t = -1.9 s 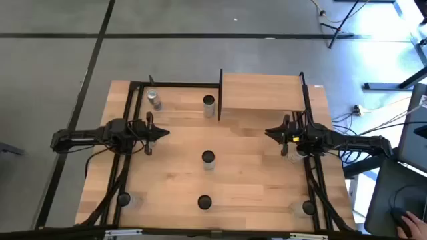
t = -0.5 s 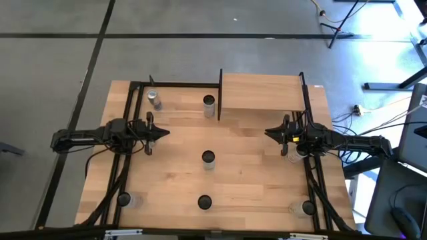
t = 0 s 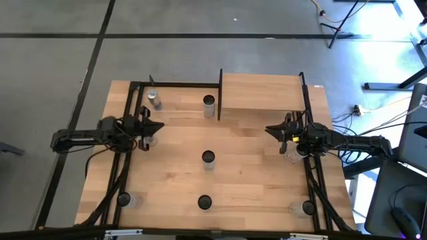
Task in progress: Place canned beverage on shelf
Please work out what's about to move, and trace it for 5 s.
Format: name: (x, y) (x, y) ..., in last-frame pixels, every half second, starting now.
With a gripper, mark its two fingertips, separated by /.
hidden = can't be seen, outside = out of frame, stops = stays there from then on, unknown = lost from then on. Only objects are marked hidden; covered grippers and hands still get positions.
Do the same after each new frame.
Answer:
robot's left gripper: (165, 124)/(165, 125) (171, 124)/(171, 124) (184, 117)/(184, 118) (200, 121)/(201, 134) (210, 138)/(211, 153) (210, 149)/(214, 162) (211, 149)/(216, 162) (209, 149)/(214, 162) (215, 154)/(216, 164) (222, 156)/(217, 166) (219, 155)/(215, 165)
robot's right gripper: (265, 130)/(266, 128) (266, 126)/(267, 125) (268, 126)/(268, 124) (268, 128)/(269, 126) (274, 128)/(274, 126) (275, 129)/(275, 126) (272, 131)/(272, 129) (271, 132)/(270, 129) (270, 131)/(270, 129) (267, 133)/(267, 131) (267, 133)/(266, 131)

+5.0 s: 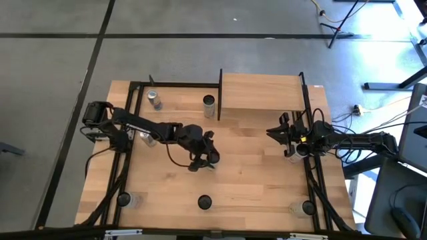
white can with black lid: (213, 161) (213, 160) (212, 160) (212, 159) (212, 159) (212, 159) (216, 161) (219, 164) (227, 149) (228, 110) (231, 86)
robot's left gripper: (219, 155)/(215, 165) (220, 152)/(216, 165) (217, 139)/(216, 153) (217, 149)/(219, 163) (214, 148)/(218, 161) (213, 149)/(217, 162) (213, 152)/(217, 164) (220, 158)/(219, 168) (231, 141)/(230, 152) (231, 101)/(230, 111) (232, 75)/(232, 85)
robot's right gripper: (267, 133)/(266, 131) (267, 134)/(266, 131) (267, 134)/(266, 132) (267, 134)/(267, 131) (267, 134)/(267, 132) (267, 134)/(267, 132) (267, 134)/(267, 132) (267, 134)/(267, 132) (268, 133)/(267, 130) (262, 123)/(263, 121) (254, 115)/(255, 113)

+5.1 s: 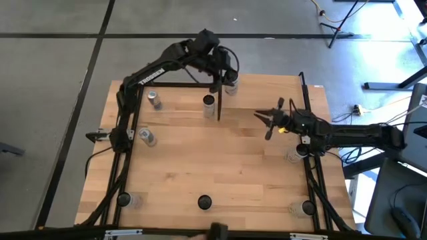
white can with black lid: (205, 203) (205, 203) (205, 203) (205, 203) (205, 203) (205, 203) (205, 203) (202, 210) (199, 216) stops
robot's left gripper: (234, 73)/(234, 82) (229, 70)/(227, 78) (231, 71)/(229, 80) (235, 70)/(233, 82) (237, 71)/(235, 84) (226, 119)/(224, 132) (222, 148)/(221, 163) (204, 178)/(206, 193) (194, 191)/(197, 206) (198, 185)/(201, 201) (177, 201)/(179, 217)
robot's right gripper: (254, 114)/(255, 111) (253, 116)/(254, 114) (253, 117)/(254, 115) (253, 117)/(254, 115) (253, 117)/(254, 115) (251, 126)/(252, 123) (250, 148)/(249, 145) (241, 170)/(240, 167) (228, 184)/(227, 181) (226, 183)/(225, 180) (220, 205)/(214, 189)

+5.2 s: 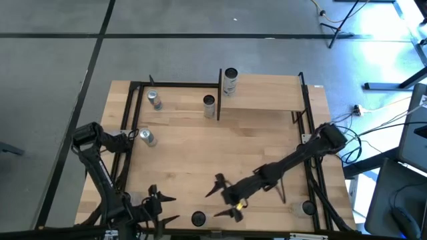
white can with black lid: (199, 218) (198, 218) (197, 219) (201, 218) (210, 215) (220, 204) (232, 179) (236, 169) stops
robot's left gripper: (176, 200)/(179, 215) (178, 199)/(181, 214) (179, 197)/(182, 213) (182, 195)/(185, 210) (182, 195)/(185, 210) (183, 195)/(186, 210) (201, 177)/(206, 190) (219, 177)/(220, 191) (219, 179)/(219, 193) stops
robot's right gripper: (213, 216)/(205, 198) (203, 222)/(196, 203) (203, 226)/(194, 208) (197, 232)/(189, 214) (197, 227)/(191, 216) (229, 200)/(224, 189) (234, 176)/(230, 166) (231, 176)/(227, 166) (231, 176)/(225, 158) (237, 169)/(234, 153) (237, 172)/(234, 156)

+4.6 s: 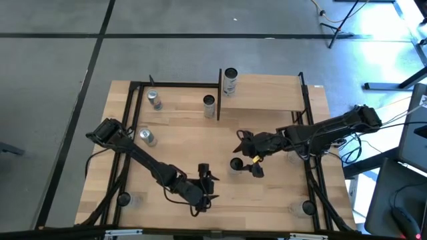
white can with black lid: (236, 167) (235, 166) (234, 158) (235, 128) (235, 99) (232, 96) (230, 93) stops
robot's left gripper: (219, 180)/(219, 194) (218, 180)/(217, 193) (216, 179)/(215, 193) (209, 175)/(208, 188) (205, 164)/(203, 177) (204, 162)/(202, 174) (205, 161)/(203, 174) (205, 162)/(202, 175) (205, 162)/(202, 175) (204, 147)/(203, 160) (201, 115)/(206, 127)
robot's right gripper: (237, 169)/(234, 153) (236, 172)/(234, 156) (234, 168)/(232, 158) (232, 129)/(233, 118) (231, 99)/(233, 90) (228, 97)/(230, 88) (228, 95)/(231, 83) (228, 93)/(233, 78) (246, 99)/(251, 85) (250, 126)/(254, 110) (239, 132)/(243, 117)

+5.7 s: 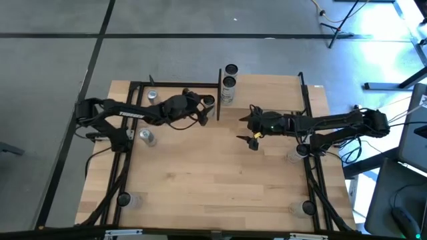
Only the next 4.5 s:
white can with black lid: (209, 106) (209, 105) (209, 105) (209, 104) (209, 104) (209, 113) (209, 136) (212, 169) (218, 169) (217, 171)
robot's left gripper: (207, 96)/(214, 106) (207, 94)/(214, 103) (208, 93)/(214, 102) (206, 94)/(213, 103) (207, 94)/(213, 103) (210, 98)/(214, 106) (211, 129)/(210, 137) (217, 165)/(210, 172) (222, 165)/(214, 174) (222, 158)/(214, 170)
robot's right gripper: (236, 136)/(239, 121) (236, 136)/(239, 121) (236, 136)/(239, 121) (236, 136)/(239, 121) (236, 135)/(239, 120) (234, 136)/(236, 122) (233, 141)/(233, 126) (234, 149)/(231, 133) stops

